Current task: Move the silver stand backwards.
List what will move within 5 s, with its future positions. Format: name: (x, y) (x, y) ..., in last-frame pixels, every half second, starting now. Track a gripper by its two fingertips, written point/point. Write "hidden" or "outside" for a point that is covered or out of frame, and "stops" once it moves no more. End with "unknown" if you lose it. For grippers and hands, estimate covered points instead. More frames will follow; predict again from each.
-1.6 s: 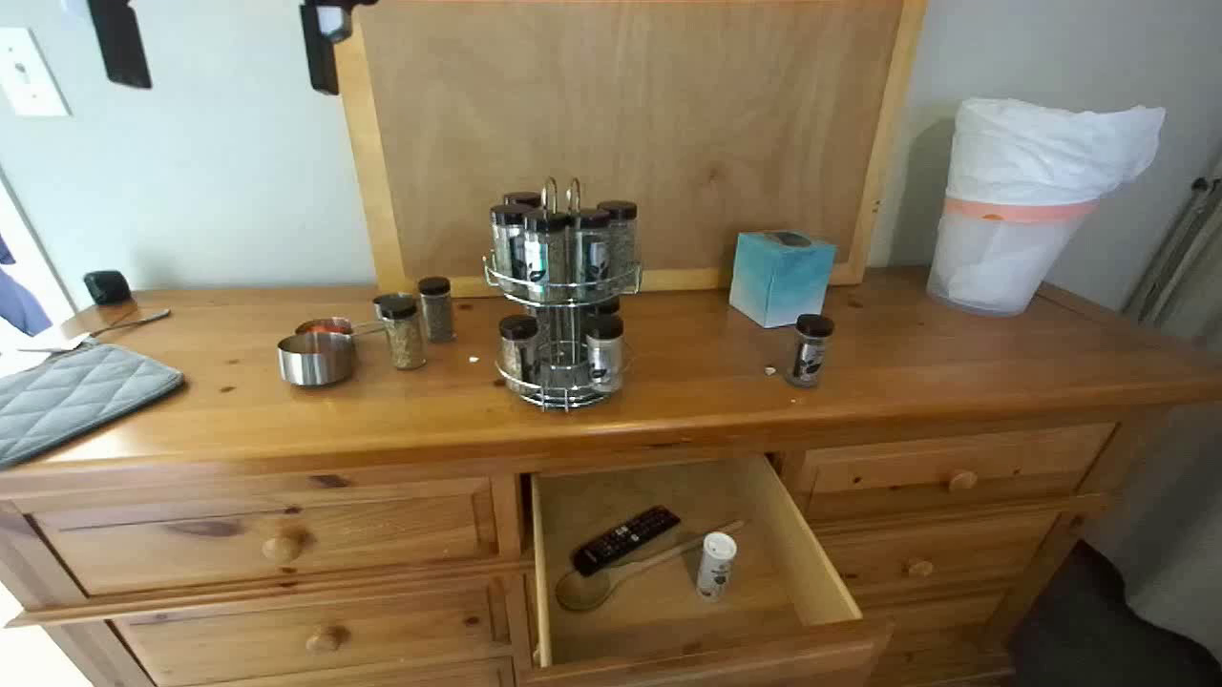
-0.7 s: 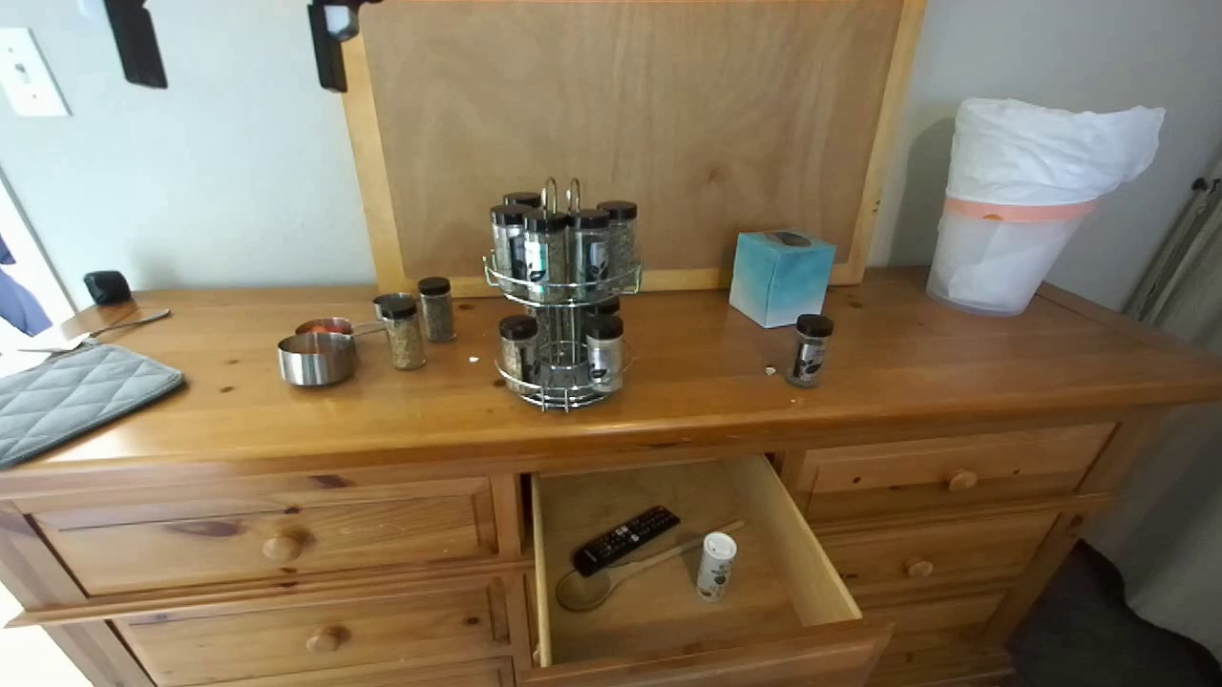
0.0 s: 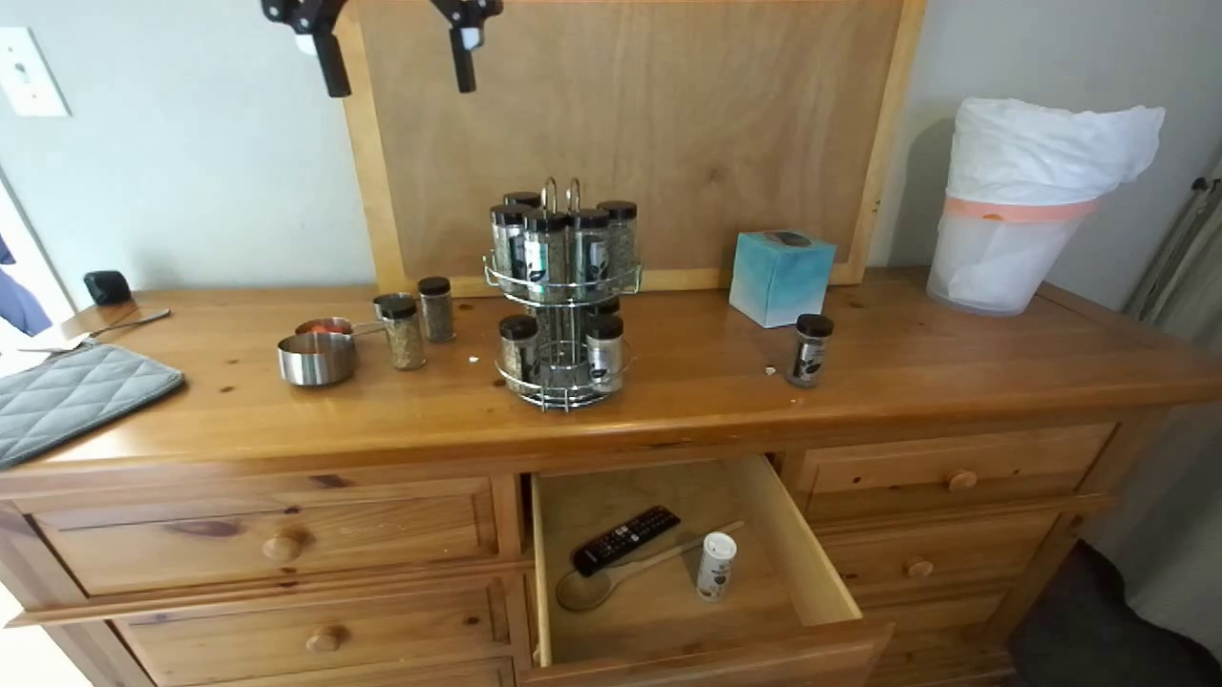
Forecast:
gripper: (473, 91)/(357, 97) (515, 140)/(418, 140) (544, 144)/(456, 146) (558, 163)/(478, 164) (549, 179)/(486, 180) (556, 179)/(490, 179) (551, 192)/(507, 192) (554, 195)/(529, 194) (553, 195)/(548, 195) stops

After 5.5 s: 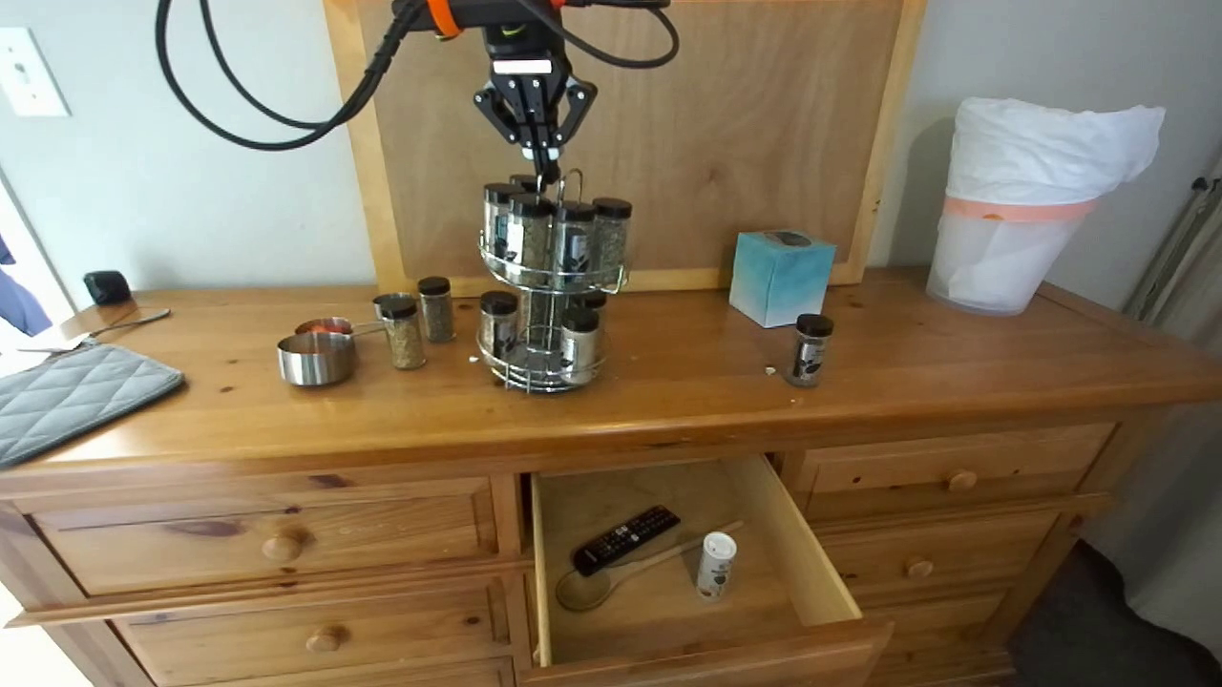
silver spice rack with jars: (550, 284) (557, 261) (567, 248) (587, 241) (603, 248) (619, 257) stops
gripper: (554, 180)/(550, 180) (559, 154)/(555, 154) (570, 145)/(567, 146) (593, 143)/(590, 143) (617, 148)/(614, 149) (627, 162)/(624, 163) (630, 165)/(627, 166) (626, 165)/(623, 167) (633, 109)/(608, 120) (610, 98)/(551, 122) (563, 66)/(486, 80)

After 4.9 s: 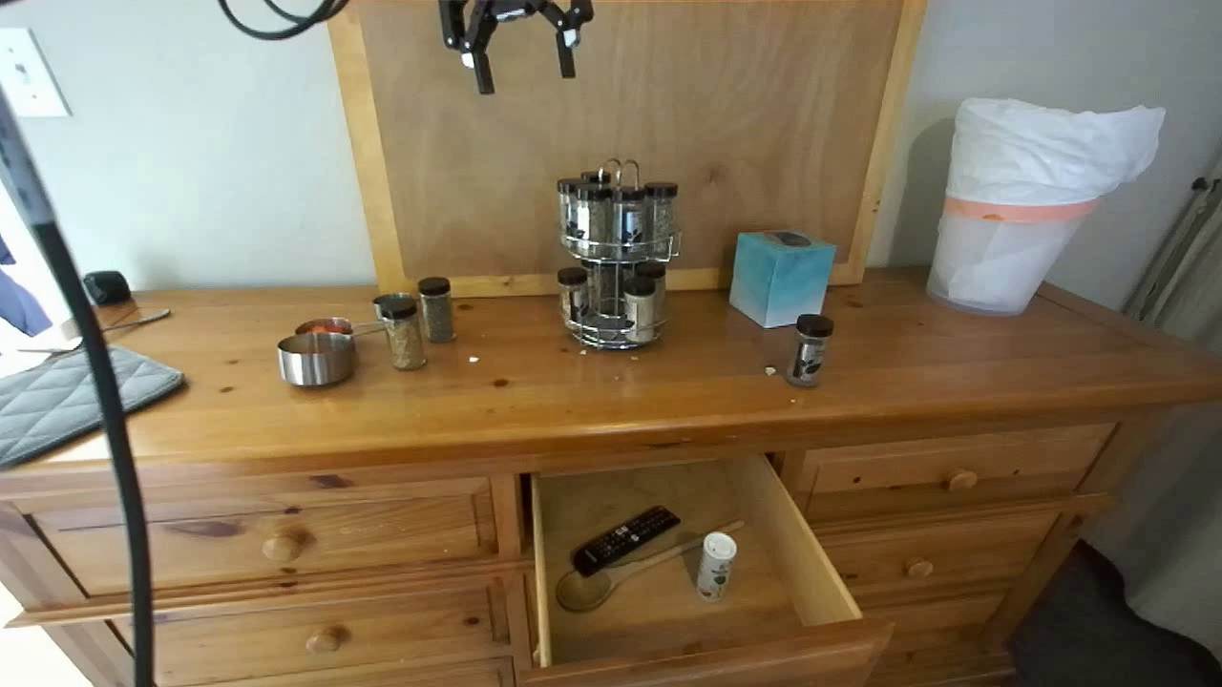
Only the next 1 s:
gripper: (568, 75)/(493, 92) outside outside

